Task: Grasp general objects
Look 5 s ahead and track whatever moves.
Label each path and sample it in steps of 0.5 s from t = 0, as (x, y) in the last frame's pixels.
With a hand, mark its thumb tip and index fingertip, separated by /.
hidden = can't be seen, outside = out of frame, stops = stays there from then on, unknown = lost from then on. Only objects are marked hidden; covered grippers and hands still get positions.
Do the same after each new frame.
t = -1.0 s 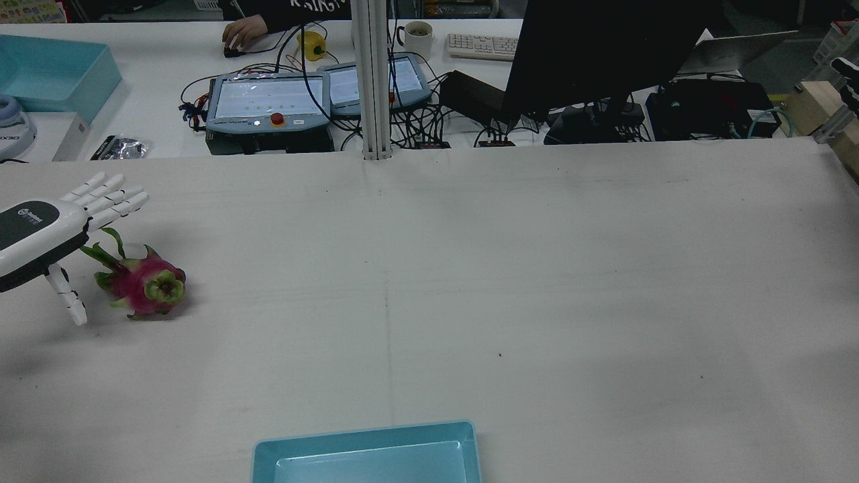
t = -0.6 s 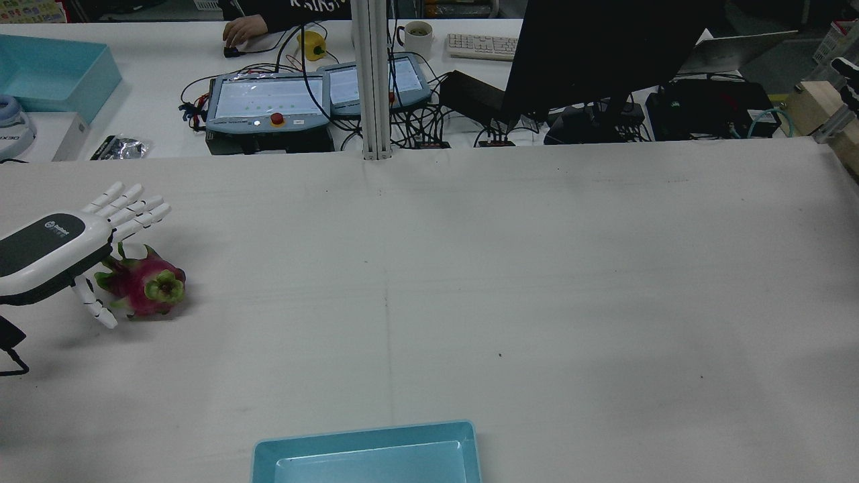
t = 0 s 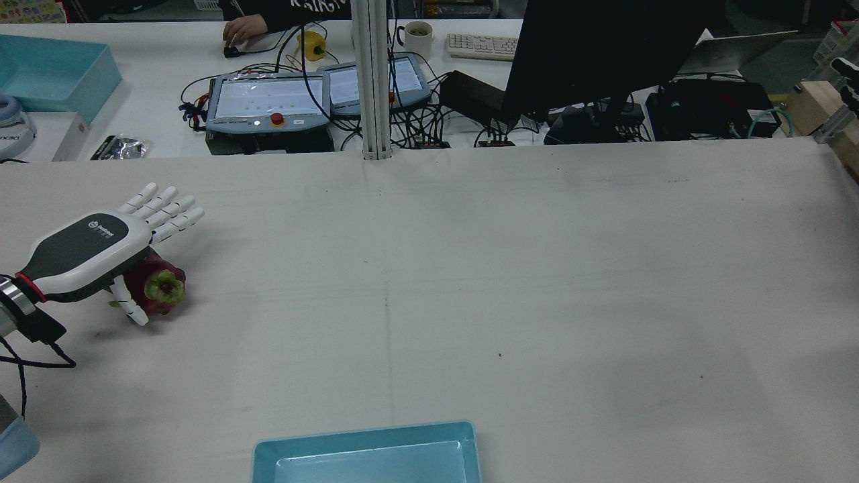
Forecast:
pink dragon fruit: (145, 283) (145, 283) (146, 283) (145, 286) (169, 271) (246, 270) (314, 302) (351, 357) (385, 439) (395, 467) (417, 463)
black computer mouse: (235, 50) (235, 50) (235, 50) (235, 50) (235, 50) (235, 50) (234, 50) (235, 47) (240, 39) (248, 35) (251, 34)
white five-fingered robot hand: (144, 322)/(201, 212) (149, 327)/(212, 220) (161, 321)/(196, 250) (162, 331)/(183, 264) (200, 296)/(207, 248) (281, 282)/(286, 243) (345, 310)/(360, 276) (376, 366)/(405, 342) (398, 453)/(439, 440) (374, 476)/(453, 472) (371, 482)/(482, 482)
human hand: (246, 47)/(230, 48) (246, 47)/(230, 48) (246, 47)/(230, 48) (246, 47)/(230, 48) (246, 47)/(230, 48) (246, 47)/(230, 48) (245, 47)/(229, 49) (243, 45)/(228, 47) (247, 37)/(234, 40) (257, 31)/(245, 33) (260, 30)/(248, 31)

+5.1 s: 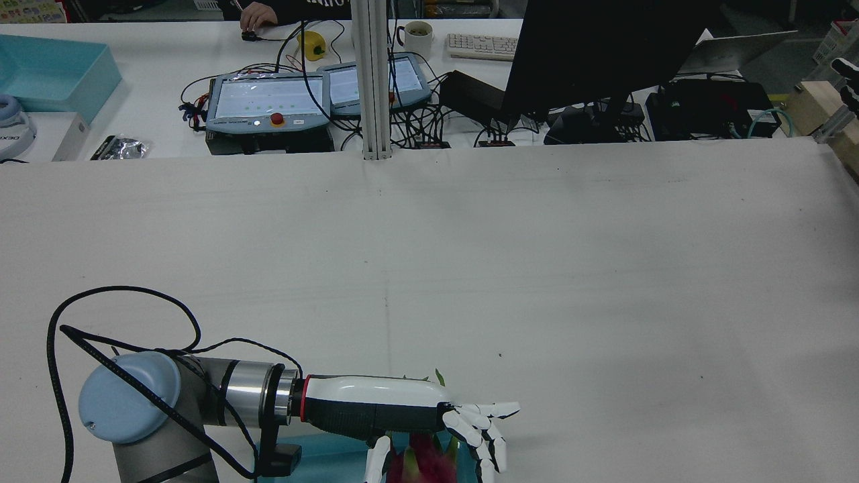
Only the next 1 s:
pink dragon fruit: (421, 460) (410, 471) (400, 482)
white five-fingered robot hand: (372, 482)/(487, 482) (364, 471)/(498, 357) (252, 236)/(360, 149)

